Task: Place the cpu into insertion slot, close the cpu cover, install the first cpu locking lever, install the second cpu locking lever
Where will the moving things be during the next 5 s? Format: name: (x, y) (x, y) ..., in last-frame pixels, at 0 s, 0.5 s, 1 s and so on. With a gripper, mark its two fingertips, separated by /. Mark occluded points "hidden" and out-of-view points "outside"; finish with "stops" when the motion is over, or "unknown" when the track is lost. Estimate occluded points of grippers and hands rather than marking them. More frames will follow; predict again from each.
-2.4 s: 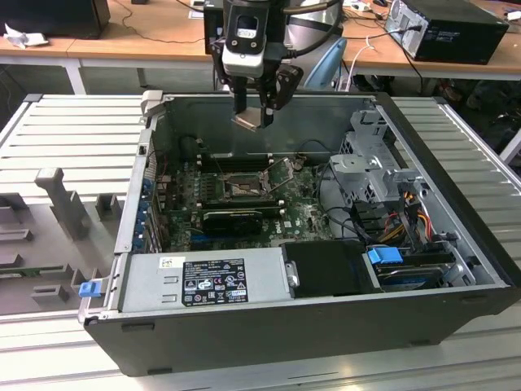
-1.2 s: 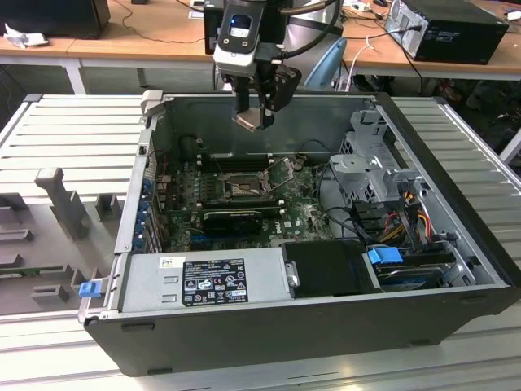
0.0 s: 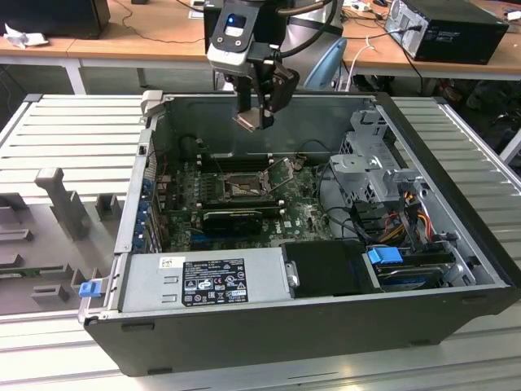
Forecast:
square silver cpu: (252, 119) (253, 119) (254, 120) (254, 120) (255, 120) (255, 123) (255, 126) (256, 129) (256, 132) (256, 135) (256, 140)
gripper: (265, 129)/(246, 115) (265, 129)/(247, 115) (264, 130)/(248, 115) (264, 131)/(249, 116) (264, 132)/(251, 116) (263, 133)/(253, 116) (262, 135)/(254, 118) (261, 138)/(254, 121) (260, 142)/(256, 125) (259, 149)/(255, 131) (259, 153)/(255, 135)

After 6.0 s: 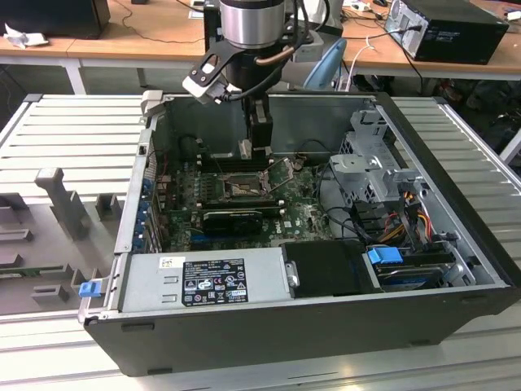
square silver cpu: (255, 149) (255, 152) (255, 156) (254, 161) (254, 164) (253, 166) (253, 168) (252, 172) (251, 175) (251, 178) (250, 180)
gripper: (258, 161)/(254, 143) (258, 164)/(254, 146) (257, 168)/(253, 151) (256, 173)/(253, 156) (256, 176)/(252, 159) (256, 178)/(252, 161) (255, 180)/(252, 163) (254, 183)/(251, 165) (253, 186)/(250, 169) (253, 189)/(250, 172) (252, 191)/(250, 174)

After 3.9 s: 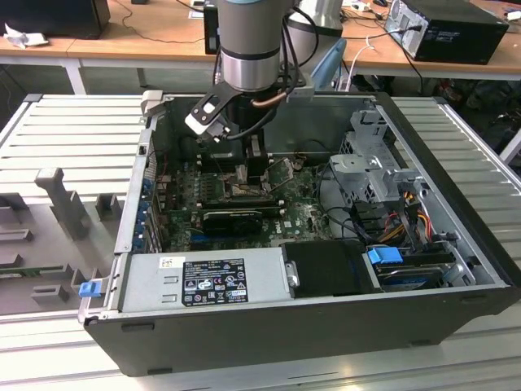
square silver cpu: (252, 174) (251, 177) (251, 180) (250, 181) (249, 182) (248, 182) stops
gripper: (253, 185)/(250, 168) (253, 189)/(250, 171) (252, 191)/(250, 173) (252, 193)/(250, 175) (252, 193)/(250, 176) (251, 193)/(249, 176) (249, 193)/(247, 176) (246, 193)/(244, 176) stops

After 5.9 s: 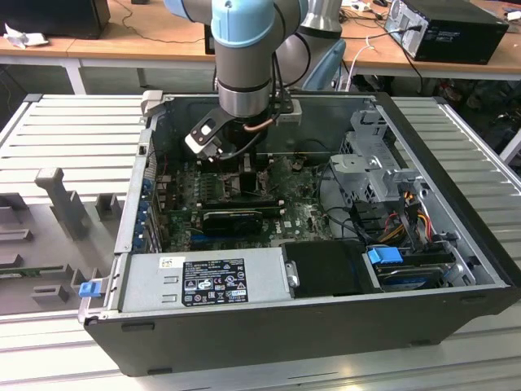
gripper: (247, 197)/(246, 175) (248, 196)/(246, 175) (248, 196)/(246, 174) (248, 193)/(246, 171) (248, 192)/(247, 177) (248, 186)/(248, 183) (248, 183)/(248, 183) (248, 181)/(248, 181) stops

